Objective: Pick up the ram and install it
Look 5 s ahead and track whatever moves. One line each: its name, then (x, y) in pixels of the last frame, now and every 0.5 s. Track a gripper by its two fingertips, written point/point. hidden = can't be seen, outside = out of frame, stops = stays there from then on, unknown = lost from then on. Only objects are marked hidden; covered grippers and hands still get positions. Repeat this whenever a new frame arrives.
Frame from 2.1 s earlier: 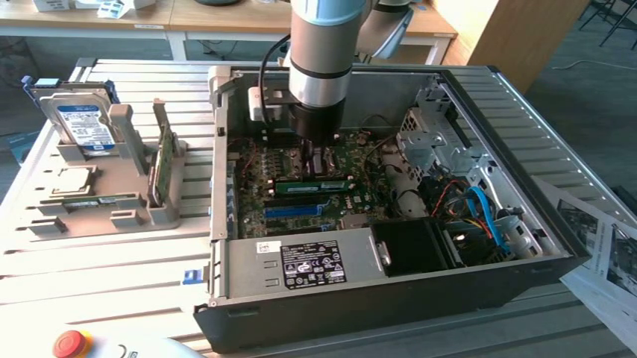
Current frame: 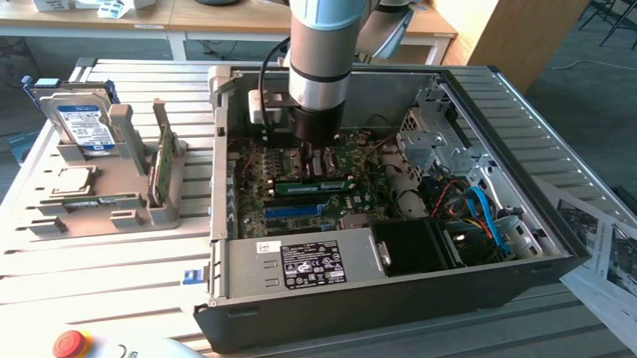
gripper: (306, 183)/(306, 183) (306, 183)/(306, 183) (306, 184)/(306, 184) (306, 184)/(306, 184) (306, 184)/(306, 184) (306, 183)/(306, 183) (306, 180)/(306, 180) (307, 176)/(307, 176) (307, 172)/(307, 172) (308, 169)/(308, 169) (308, 164)/(308, 165)

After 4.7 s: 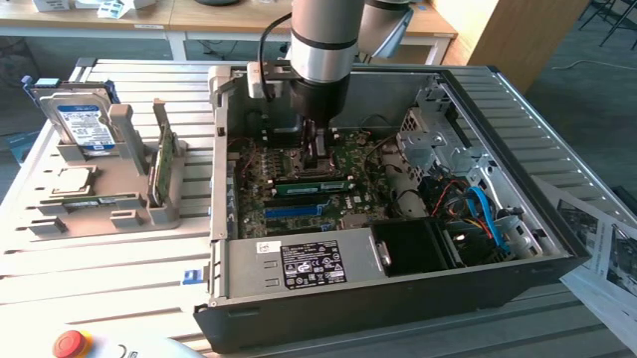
gripper: (308, 167)/(308, 167) (308, 163)/(308, 163) (309, 157)/(309, 158) (310, 154)/(310, 154) (310, 148)/(310, 148) (311, 142)/(311, 142) (312, 135)/(312, 135) (312, 129)/(312, 129) (313, 122)/(313, 122) (314, 112)/(314, 112) (316, 104)/(316, 104)

